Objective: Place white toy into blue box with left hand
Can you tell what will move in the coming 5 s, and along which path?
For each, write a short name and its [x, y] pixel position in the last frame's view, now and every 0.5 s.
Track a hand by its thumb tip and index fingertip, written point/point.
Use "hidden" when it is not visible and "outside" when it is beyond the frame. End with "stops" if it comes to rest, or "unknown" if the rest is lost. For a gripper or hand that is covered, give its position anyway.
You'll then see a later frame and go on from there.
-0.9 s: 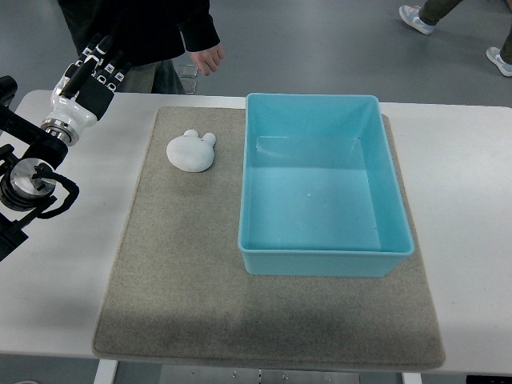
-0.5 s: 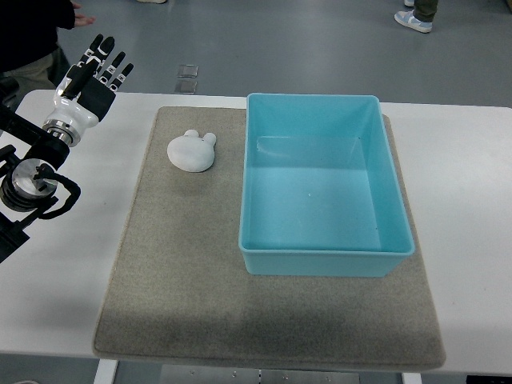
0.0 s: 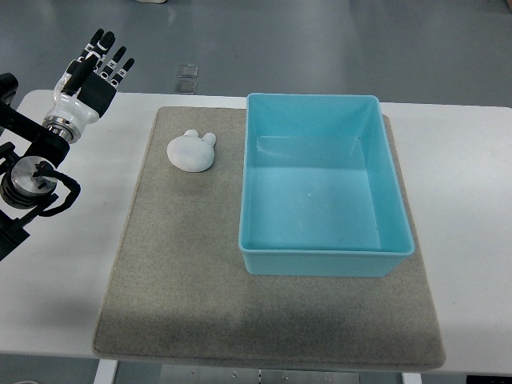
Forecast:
white bunny plush toy: [191, 152] [191, 152] [191, 152] [191, 152] [191, 152] [191, 152] [191, 152] [191, 152] [191, 154] [209, 139] [245, 110]
left robot hand: [110, 33]/[101, 30] [108, 35]/[98, 31] [106, 36]/[95, 31] [113, 55]/[105, 41] [133, 98]/[138, 65] [153, 142]/[170, 90] [171, 169]/[196, 109] [179, 174]/[206, 123] [187, 176]/[208, 140] [210, 161]/[226, 127] [245, 131]/[258, 88]

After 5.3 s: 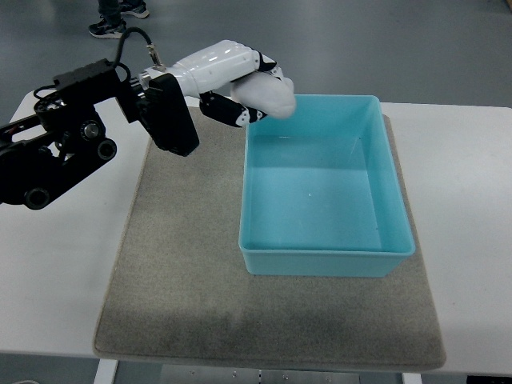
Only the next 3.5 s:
white bunny plush toy: [265, 93] [284, 139] [303, 185] [315, 213] stops
left robot hand: [266, 114]/[276, 66] [268, 98]/[270, 43] [270, 83]/[264, 21] [244, 64]/[231, 11] [172, 40]/[155, 20] [126, 32]/[108, 32] [120, 40]/[106, 41] [111, 34]/[98, 37]

